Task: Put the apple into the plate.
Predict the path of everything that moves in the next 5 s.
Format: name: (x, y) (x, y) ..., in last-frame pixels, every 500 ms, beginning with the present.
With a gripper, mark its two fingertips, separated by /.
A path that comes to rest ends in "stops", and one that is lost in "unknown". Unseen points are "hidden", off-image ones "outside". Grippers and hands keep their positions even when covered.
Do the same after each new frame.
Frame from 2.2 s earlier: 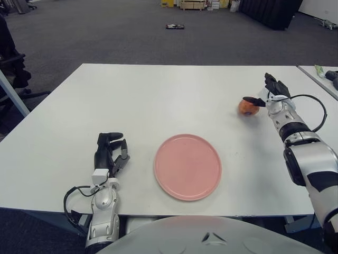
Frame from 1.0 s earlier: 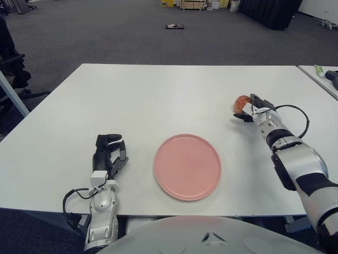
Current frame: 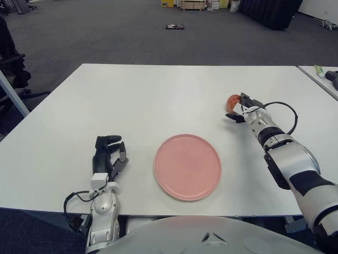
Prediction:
red apple: (236, 104) (235, 104) (230, 108) (230, 108) (230, 108) (231, 108) (222, 102) (214, 97) (195, 114) (186, 120) (184, 118)
right gripper: (227, 115)/(241, 94) (227, 113)/(240, 95) (227, 114)/(235, 100) (227, 115)/(235, 100) (227, 115)/(235, 100) (228, 116)/(236, 99) (222, 108)/(228, 92) (216, 100)/(220, 84) (209, 106)/(210, 94) (205, 127)/(202, 115) (206, 138)/(202, 127)

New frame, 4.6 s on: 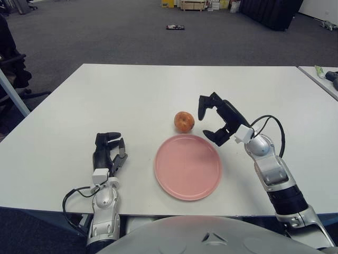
right gripper: (204, 132)/(201, 119) (207, 139)/(202, 129) (204, 142)/(191, 116) (201, 141)/(183, 102) (196, 134)/(183, 93) (189, 132)/(178, 96) (185, 131)/(175, 100) (182, 130)/(174, 102) (179, 129)/(173, 105) (179, 126)/(176, 112) (182, 124)/(179, 113)

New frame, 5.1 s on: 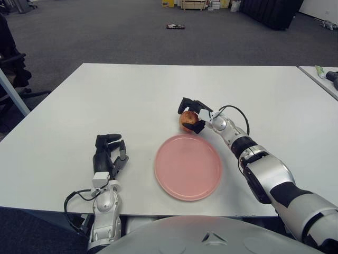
red apple: (189, 121) (192, 120) (190, 121) (189, 121) (189, 122) (189, 122) (189, 122) (189, 122) (187, 121) (184, 121) (181, 121)
right gripper: (183, 124)/(179, 113) (188, 120)/(185, 111) (189, 113)/(186, 104) (190, 110)/(187, 100) (194, 120)/(189, 110) (197, 125)/(186, 106) (199, 131)/(192, 103) (198, 133)/(193, 103) (194, 134)/(191, 105) (186, 133)/(186, 108) (184, 133)/(183, 108)

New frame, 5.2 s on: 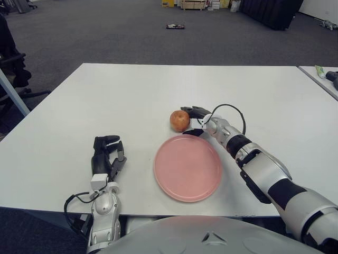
red apple: (180, 121) (178, 121) (177, 119) (177, 119) (177, 119) (177, 119) (183, 117) (190, 118) stops
right gripper: (183, 133)/(182, 108) (182, 133)/(180, 107) (180, 130)/(180, 108) (180, 129)/(179, 109) (181, 129)/(180, 109) (182, 128)/(180, 109) (185, 119)/(181, 106) (187, 123)/(183, 112) (193, 128)/(188, 117) (195, 128)/(190, 115) (192, 122)/(186, 100)

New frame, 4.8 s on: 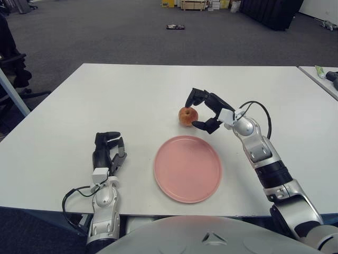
red apple: (188, 116) (188, 116) (188, 116) (185, 117) (183, 115) (188, 114) (189, 115) (189, 117) (189, 116) (188, 112) (189, 109)
right gripper: (193, 123)/(187, 107) (191, 119)/(185, 91) (186, 124)/(181, 92) (179, 135)/(175, 100) (175, 131)/(173, 98) (181, 122)/(182, 106) (182, 120)/(183, 107) (184, 121)/(183, 108) (185, 120)/(182, 106) (185, 118)/(181, 101) (188, 120)/(180, 97)

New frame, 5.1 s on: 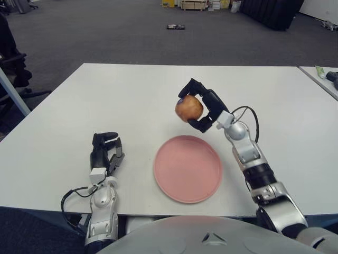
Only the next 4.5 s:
red apple: (189, 109) (188, 126) (194, 150) (195, 150) (196, 148) stops
right gripper: (189, 121)/(180, 96) (193, 142)/(176, 117) (205, 166)/(180, 151) (202, 167)/(181, 158) (199, 169)/(183, 156) (203, 170)/(169, 142) (203, 147)/(164, 110) (202, 130)/(172, 72) (205, 112)/(197, 60) (217, 101)/(217, 76)

